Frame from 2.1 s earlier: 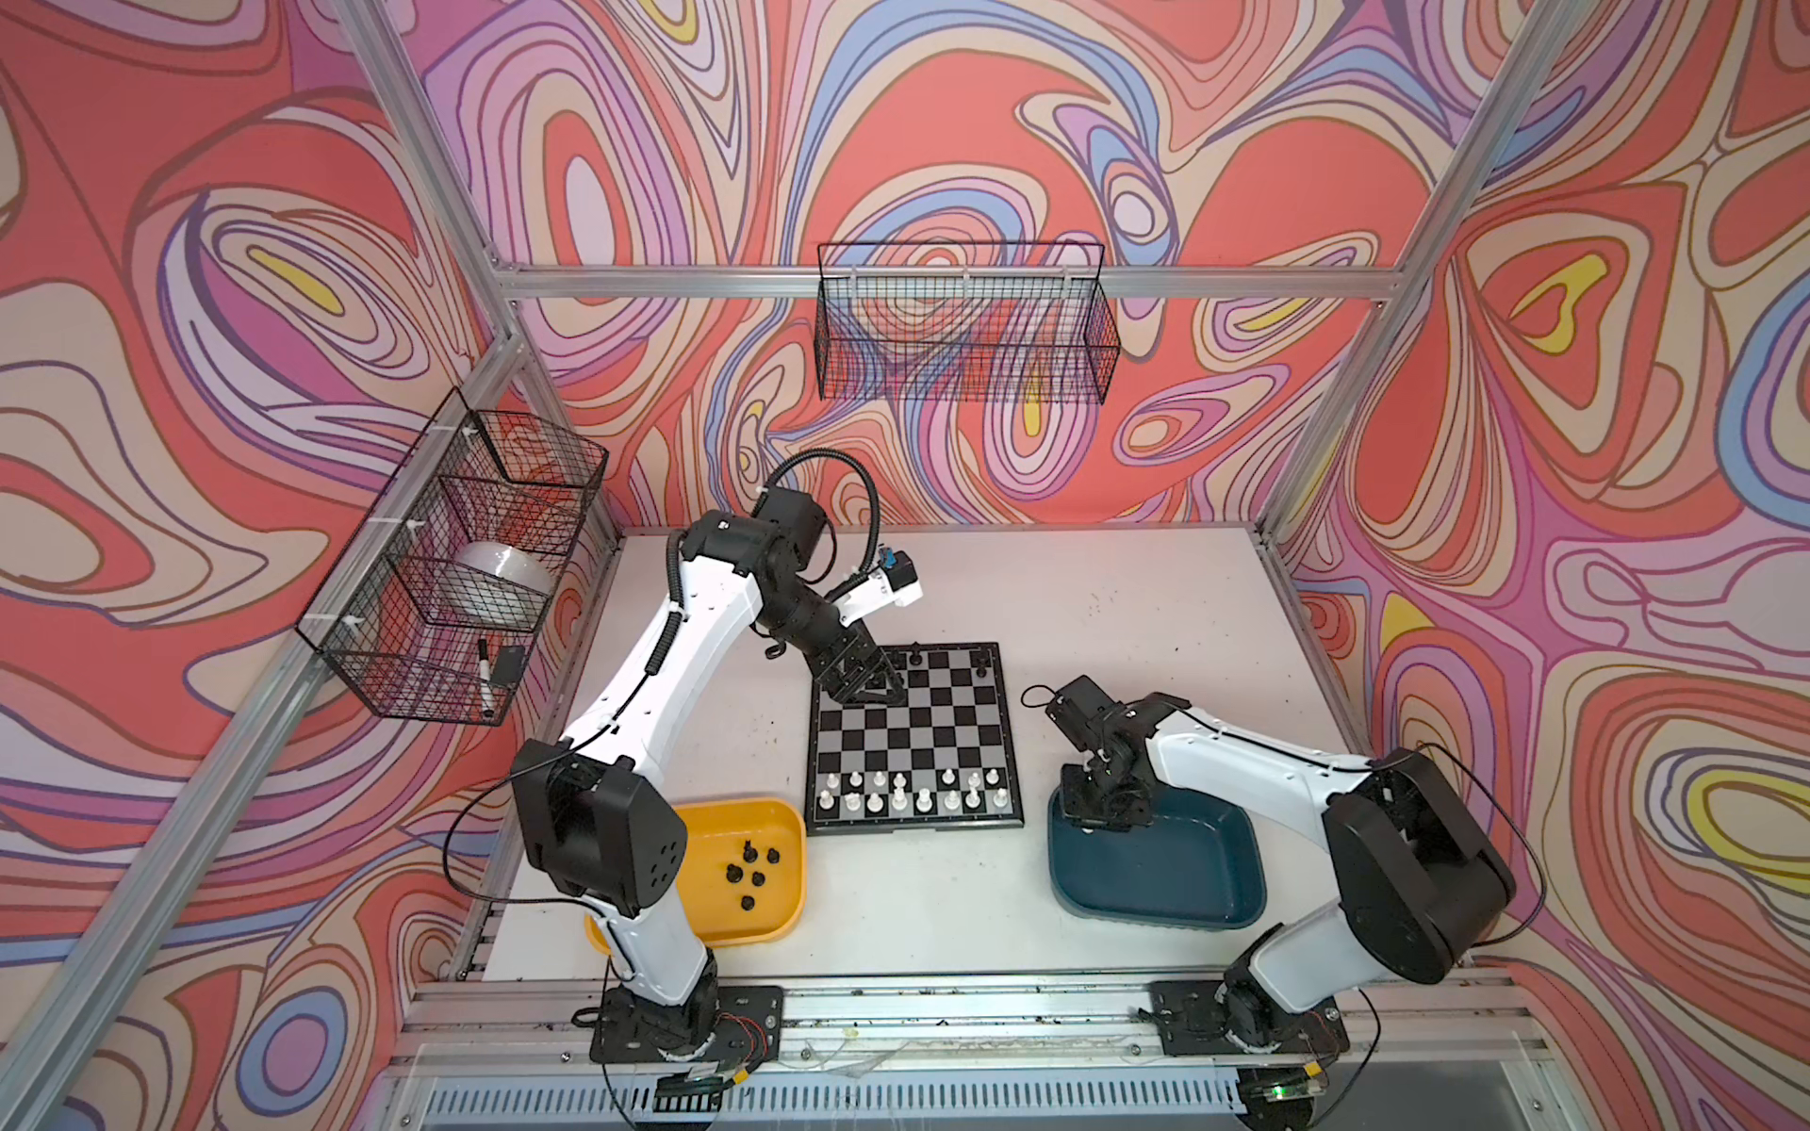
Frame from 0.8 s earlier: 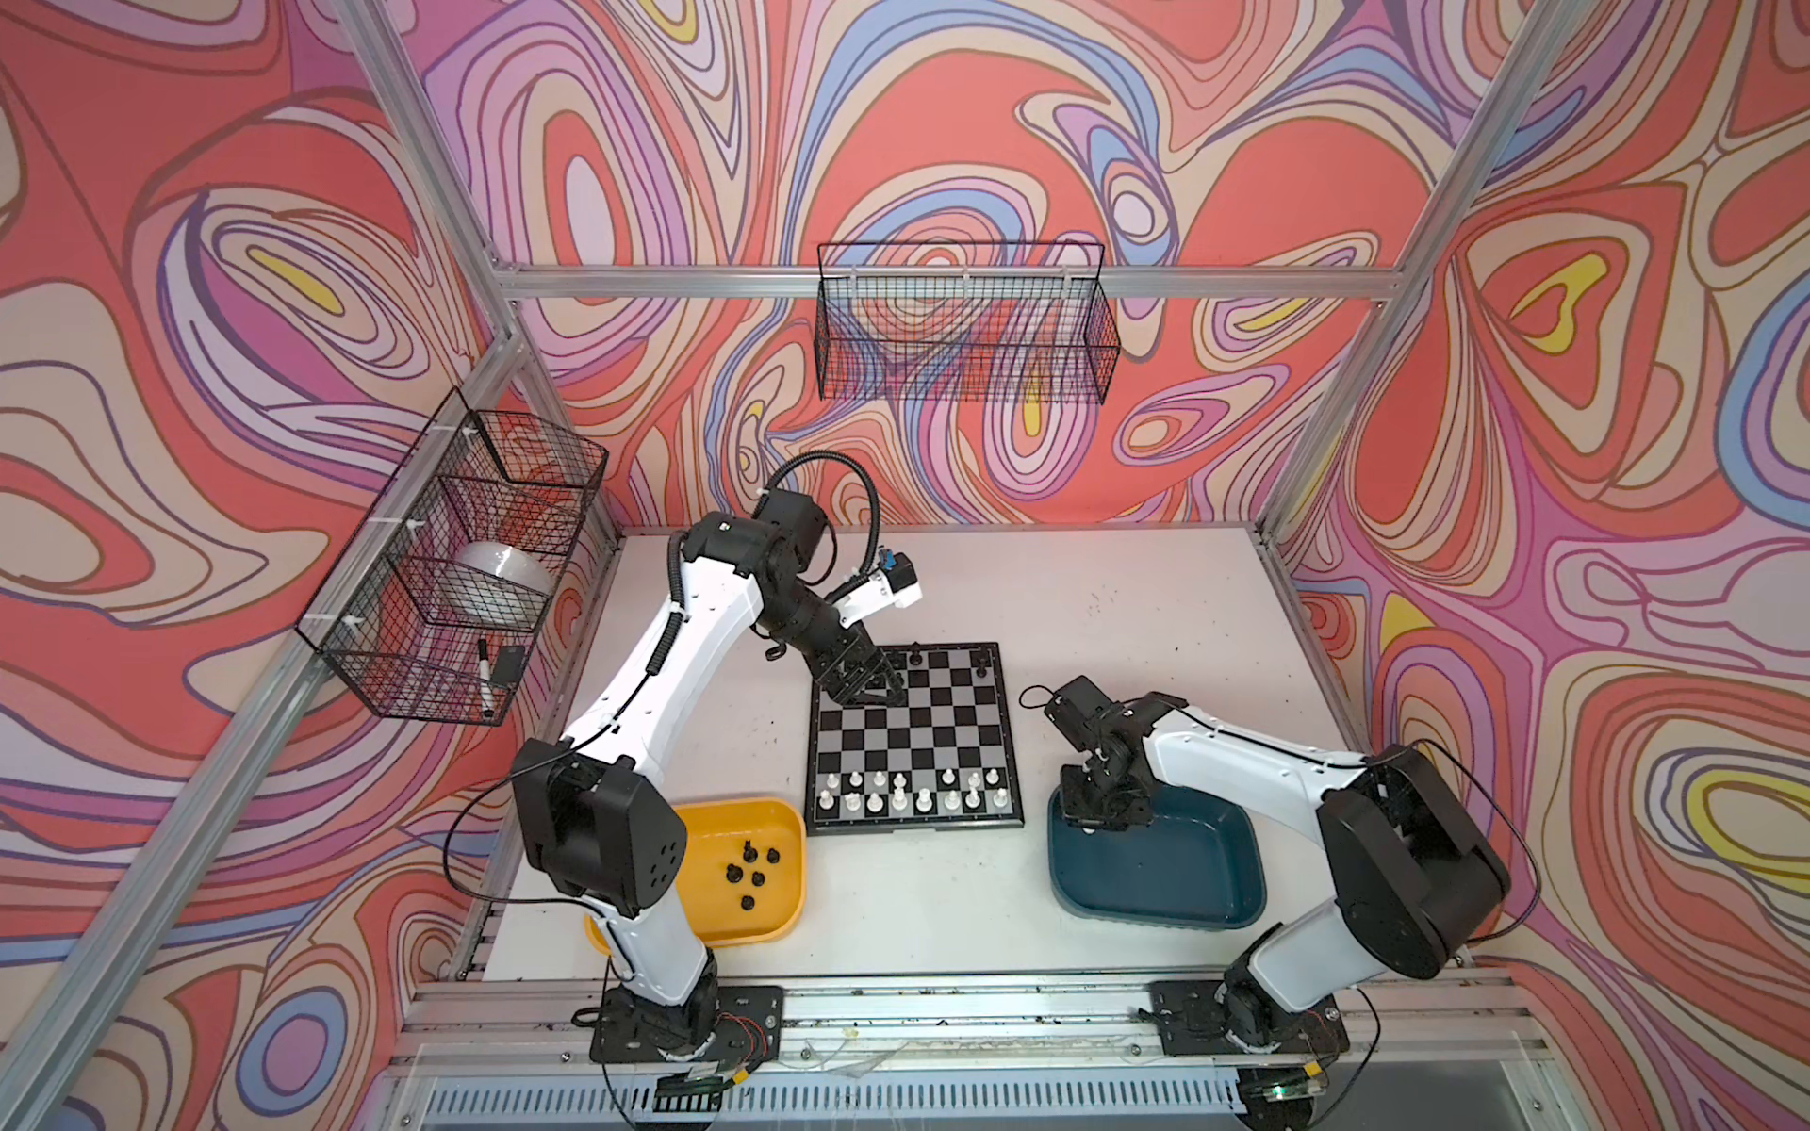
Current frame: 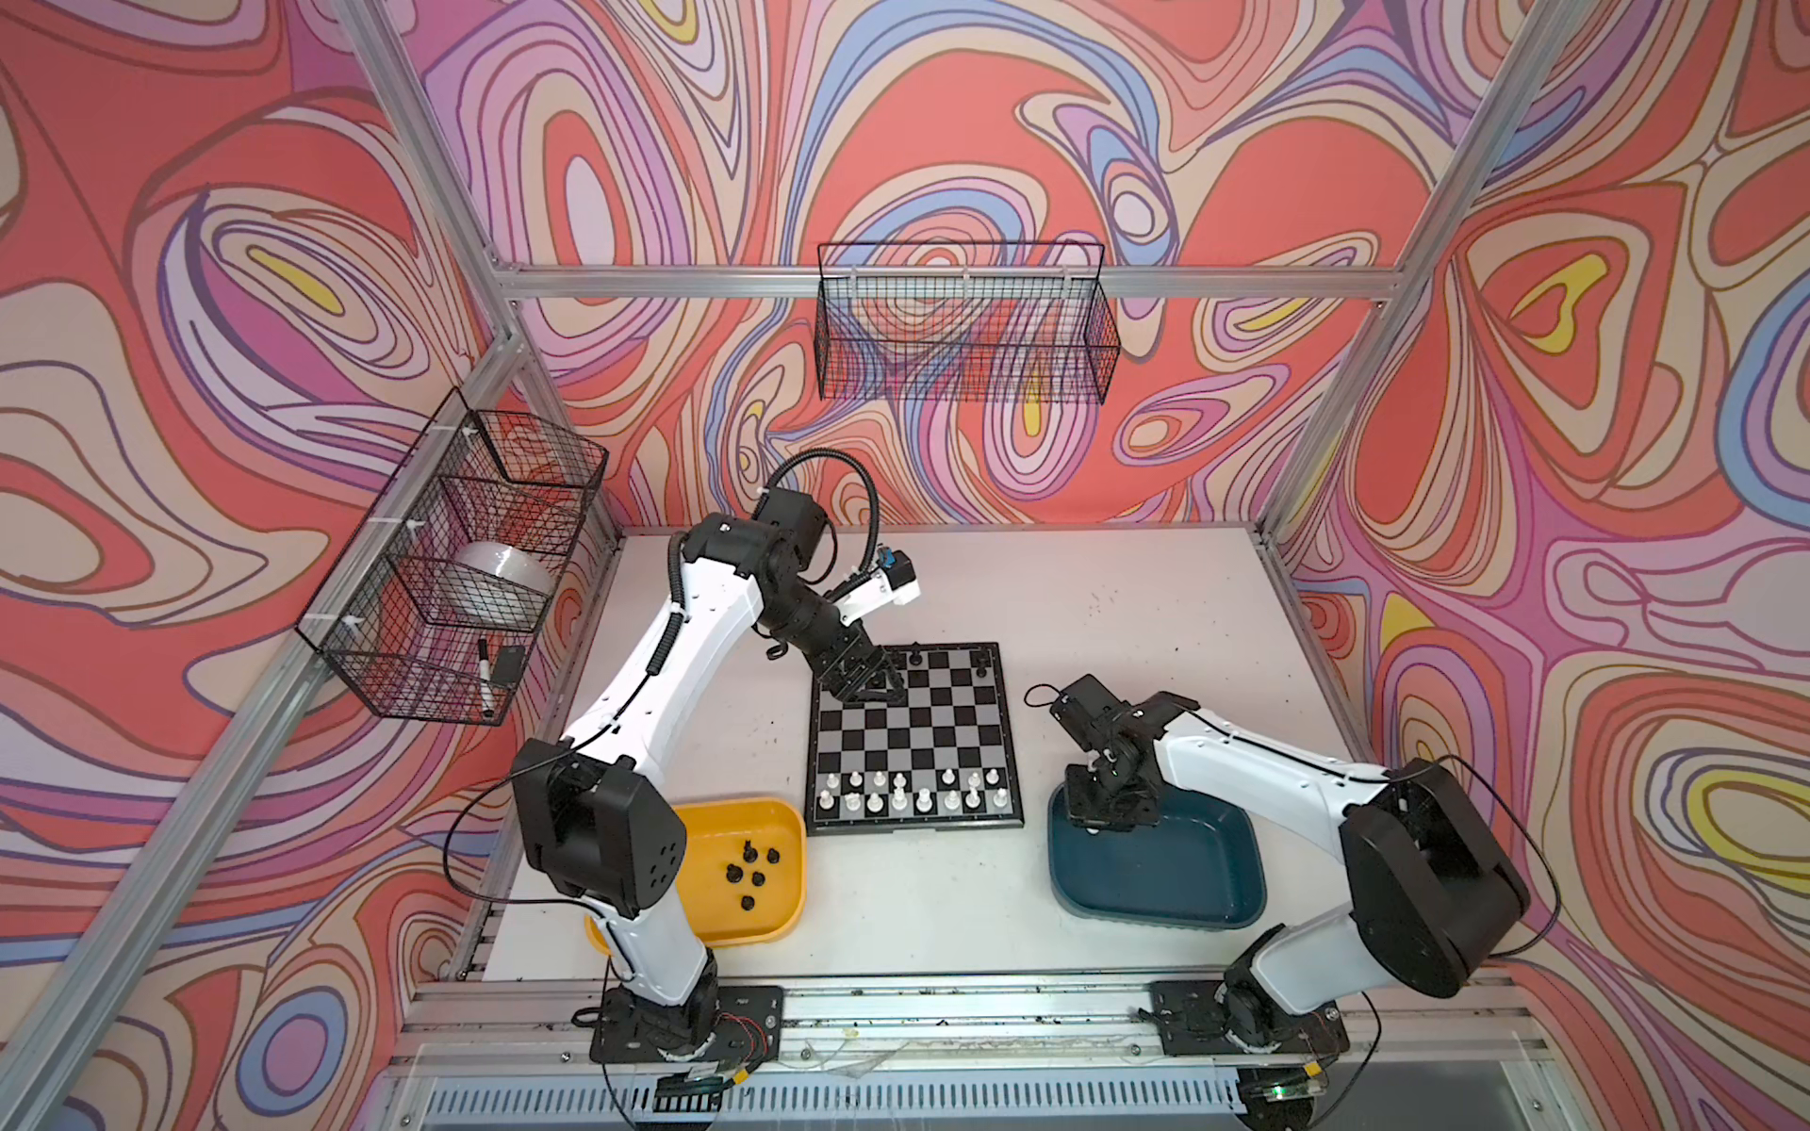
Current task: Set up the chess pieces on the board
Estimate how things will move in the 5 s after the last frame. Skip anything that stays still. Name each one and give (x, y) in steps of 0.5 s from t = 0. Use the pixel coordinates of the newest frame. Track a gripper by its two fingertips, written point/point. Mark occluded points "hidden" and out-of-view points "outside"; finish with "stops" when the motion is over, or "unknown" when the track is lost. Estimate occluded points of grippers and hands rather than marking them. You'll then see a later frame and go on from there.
white chess pawn: (1092, 826) (1097, 826) (1092, 803) (1080, 783) hidden hidden hidden hidden (922, 775) stops
robot's left gripper: (873, 657)/(901, 696) (867, 651)/(898, 690) (863, 638)/(893, 674) (838, 625)/(870, 654) (801, 648)/(834, 680) (776, 649)/(810, 678) (772, 644)/(805, 672) stops
robot's right gripper: (1091, 823)/(1095, 823) (1098, 824)/(1103, 824) (1089, 802)/(1094, 802) (1066, 774)/(1071, 774) (1013, 742)/(1017, 742) (953, 739)/(958, 738) (930, 749)/(933, 748) (917, 758)/(920, 758) (916, 767)/(920, 766) stops

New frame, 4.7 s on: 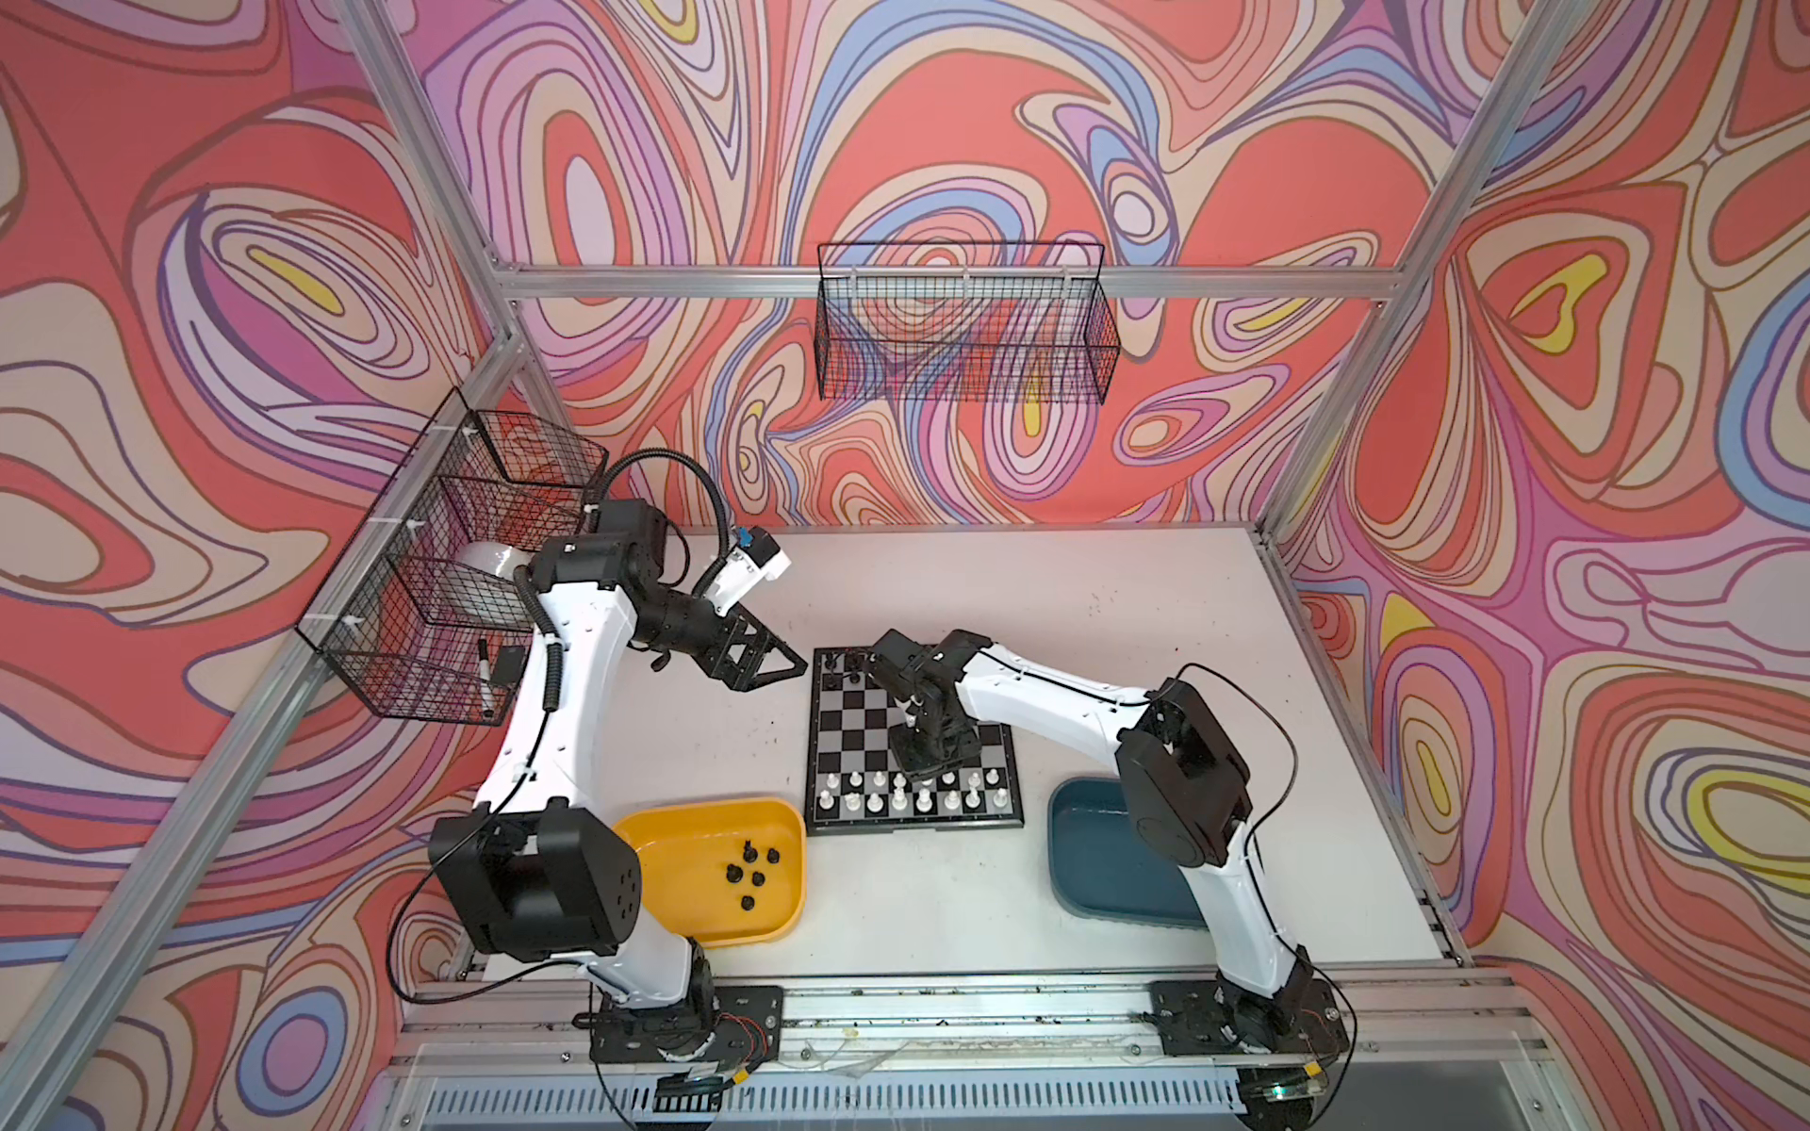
robot's left gripper: (769, 637)/(802, 667) (769, 633)/(802, 664) (770, 633)/(803, 664) (769, 633)/(803, 664) (769, 633)/(803, 664) (763, 628)/(799, 662) (810, 641)/(843, 683) (791, 682)/(830, 722) (757, 730)/(801, 776) (720, 731)/(772, 769) (708, 779)/(760, 815)
robot's right gripper: (923, 776)/(927, 774) (923, 777)/(928, 775) (921, 777)/(928, 775) (912, 766)/(924, 763) (909, 751)/(922, 747) (918, 709)/(932, 705) (1009, 702)/(1023, 701) (1036, 717)/(1050, 715) (1059, 716)/(1074, 715) (1077, 706)/(1093, 706) (1074, 707)/(1090, 707)

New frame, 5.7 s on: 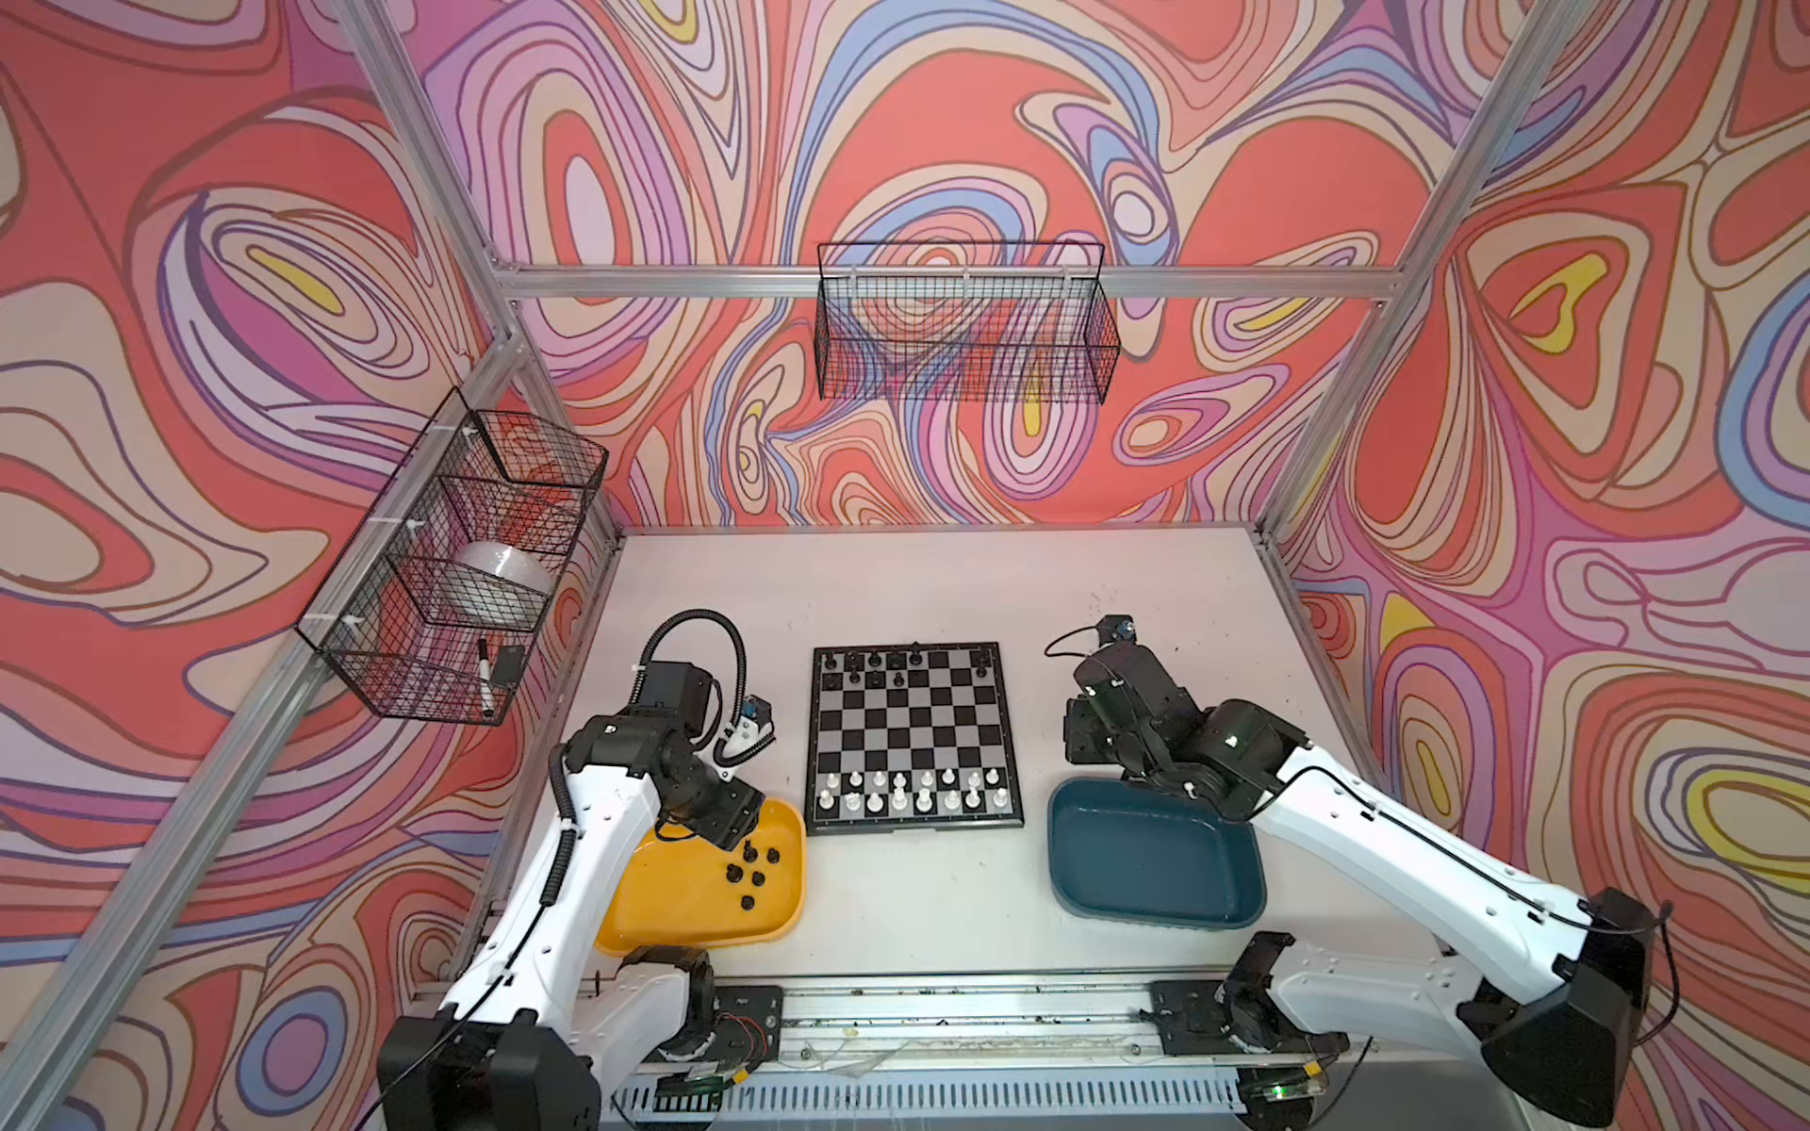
robot's left gripper: (707, 798)/(752, 825) (726, 817)/(751, 834) (723, 822)/(759, 848) (724, 825)/(755, 847) (724, 832)/(753, 851) (728, 833)/(753, 850) stops
robot's right gripper: (1072, 714)/(1087, 714) (1070, 716)/(1084, 716) (1018, 755)/(1029, 751) stops

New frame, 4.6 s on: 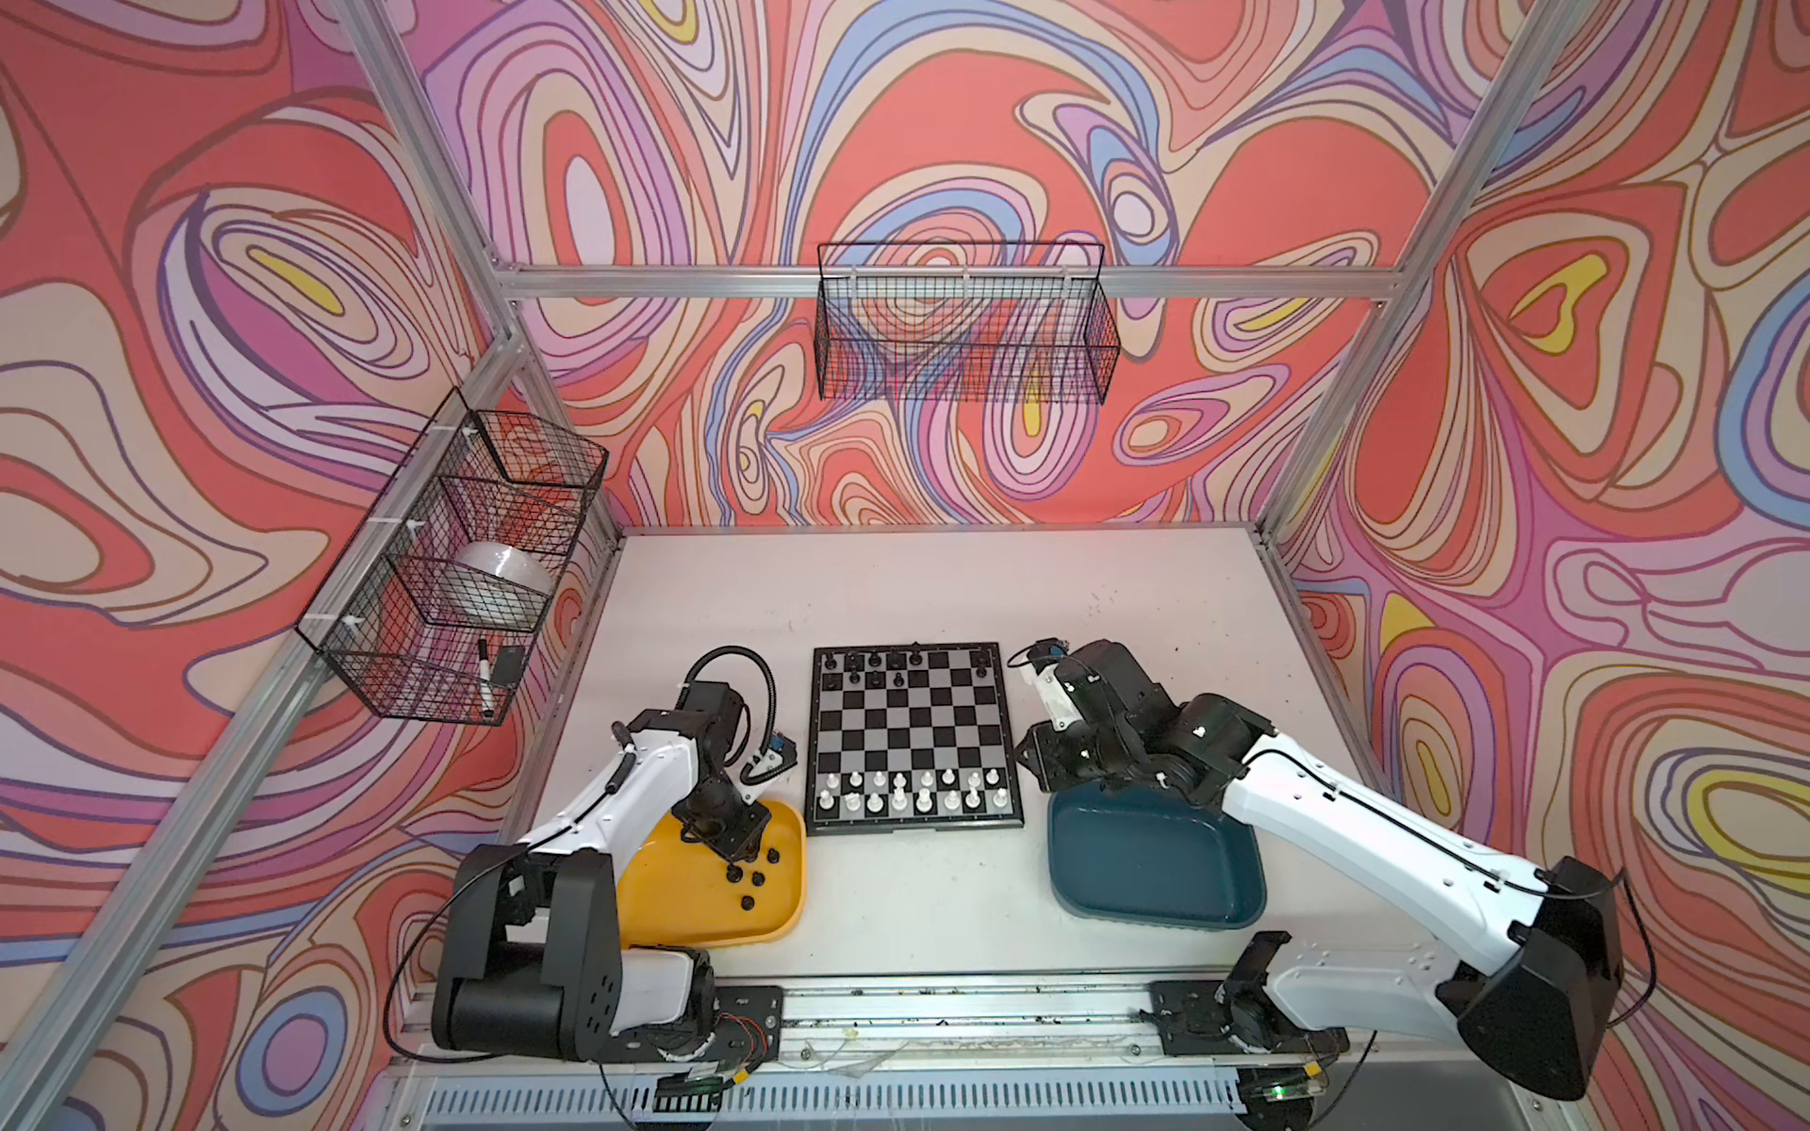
black chess piece: (750, 851) (750, 851) (750, 851) (750, 851) (746, 848) (742, 843) (734, 827) (733, 787) (769, 710) (857, 657) (922, 638)
robot's left gripper: (735, 842)/(753, 854) (736, 843)/(752, 854) (739, 847)/(749, 854) (740, 845)/(747, 851) (741, 846)/(744, 848) (734, 844)/(738, 846) (729, 820)/(732, 822) (725, 785)/(728, 788) (757, 705)/(760, 708) (854, 655)/(856, 658) (925, 633)/(927, 636)

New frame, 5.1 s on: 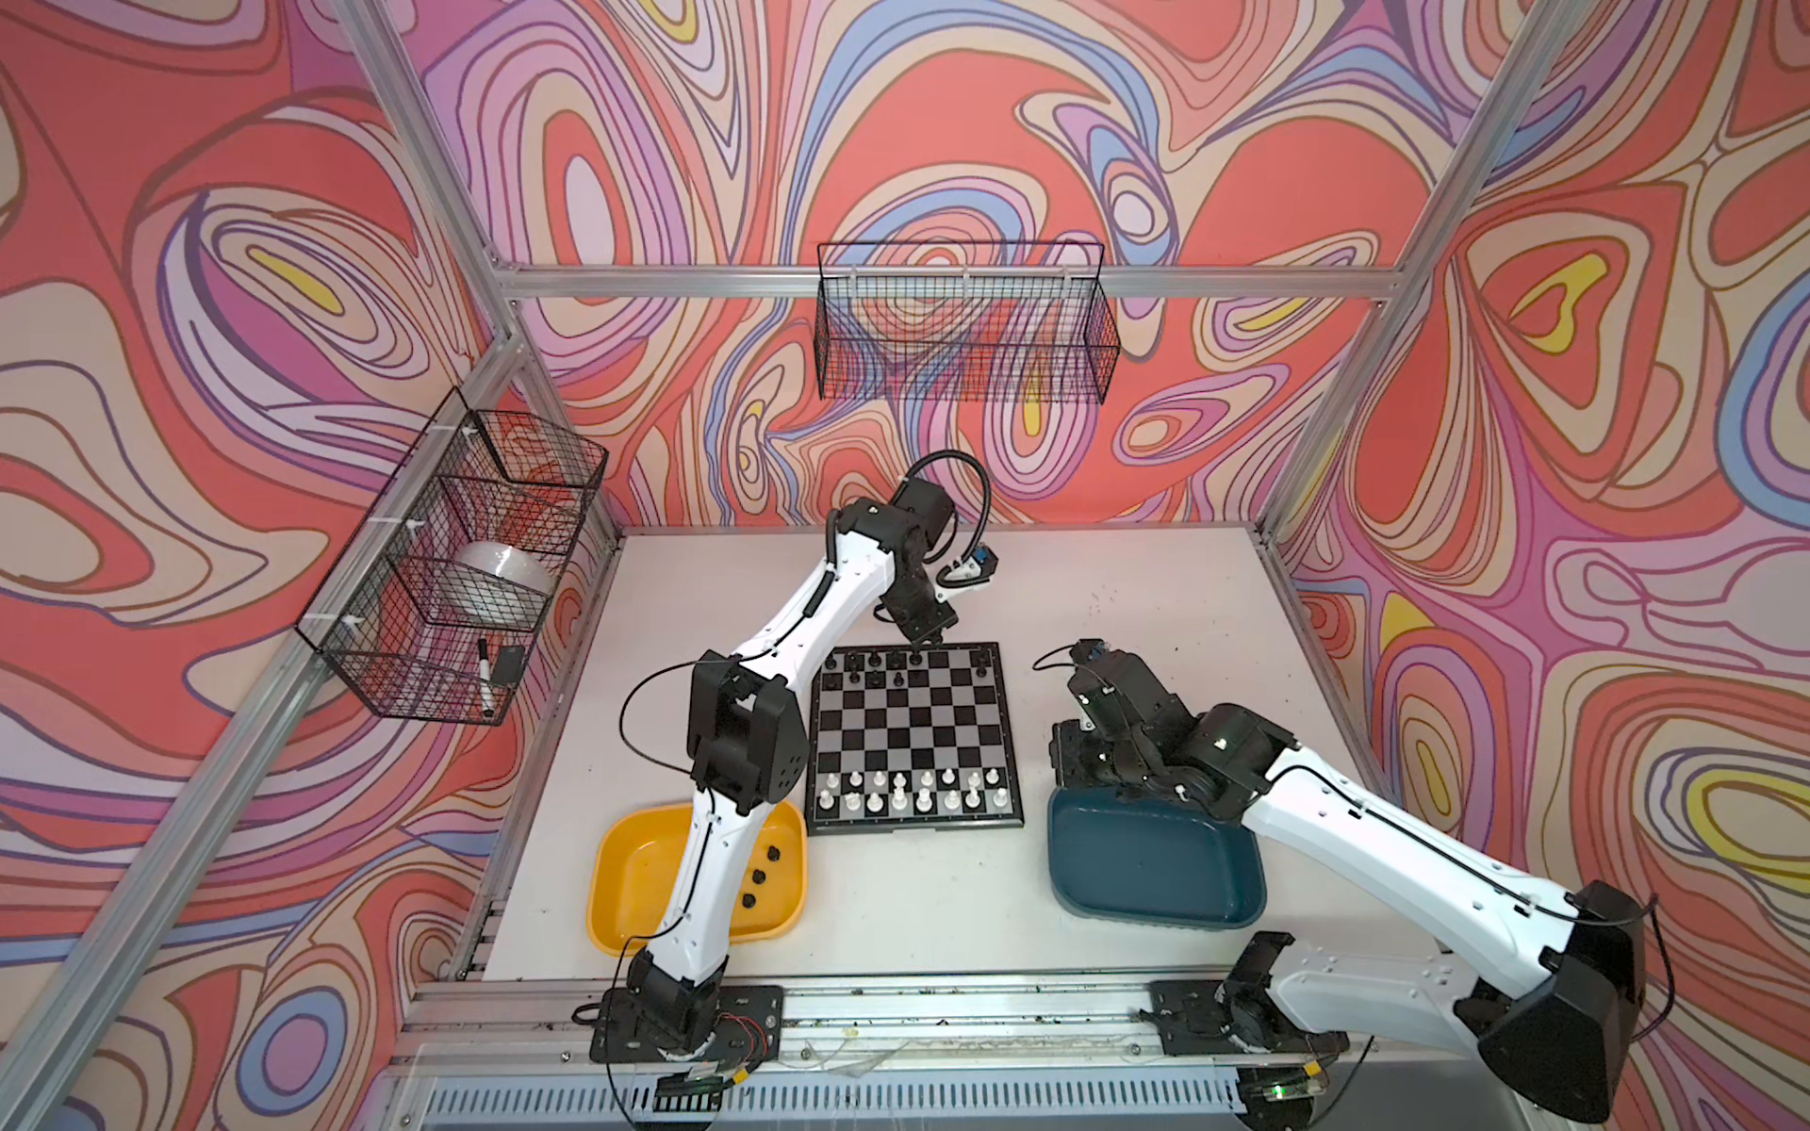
robot's left gripper: (933, 633)/(936, 637) (952, 640)/(954, 643) (961, 644)/(963, 648) stops
robot's right gripper: (1051, 749)/(1060, 749) (1055, 757)/(1063, 757) (1065, 764)/(1074, 764) (1072, 772)/(1080, 772) stops

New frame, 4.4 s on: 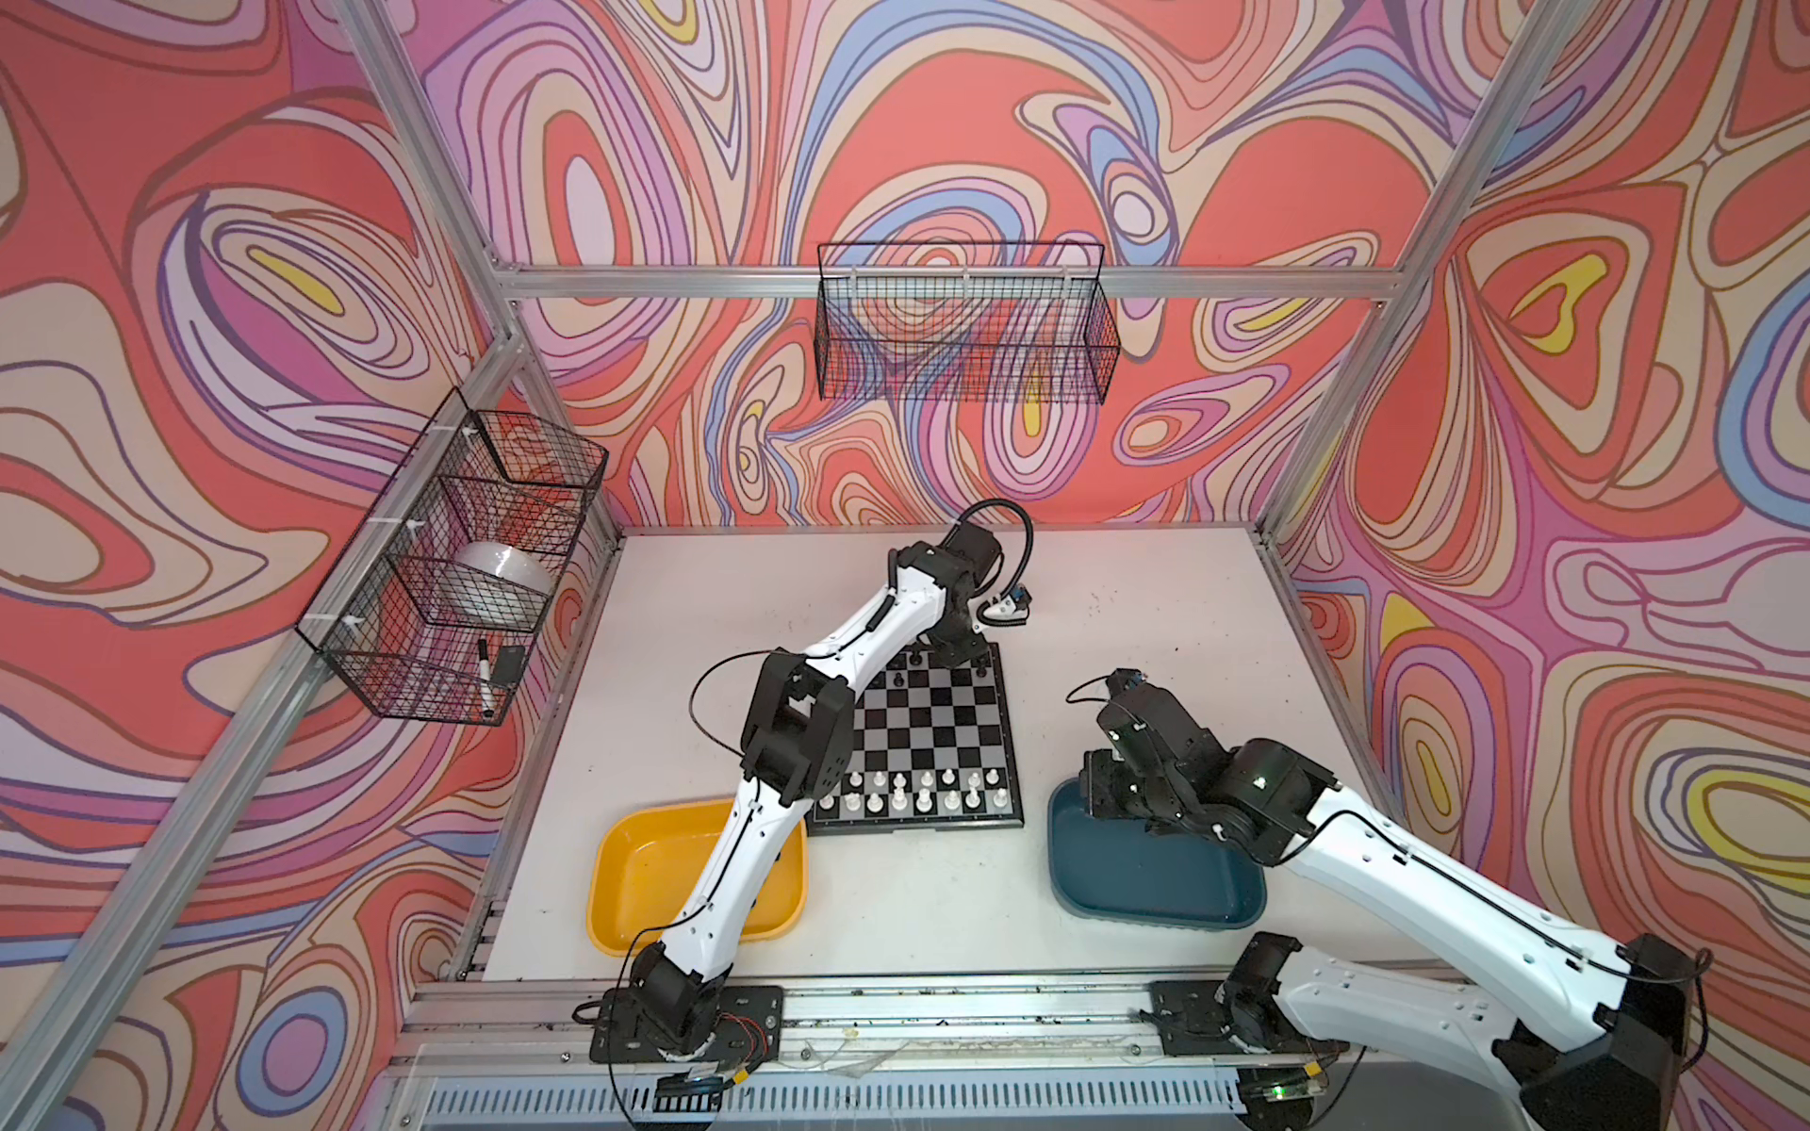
robot's left gripper: (957, 645)/(966, 660) (957, 641)/(967, 658) (953, 608)/(966, 632) (888, 620)/(910, 659) (808, 687)/(834, 723) (720, 790)/(751, 822) (707, 840)/(737, 866) (711, 843)/(735, 865) (715, 849)/(736, 870) stops
robot's right gripper: (1081, 778)/(1090, 778) (1081, 778)/(1090, 778) (1068, 776)/(1074, 776) (1033, 770)/(1044, 768) (1027, 746)/(1038, 743) (1009, 752)/(1020, 749) stops

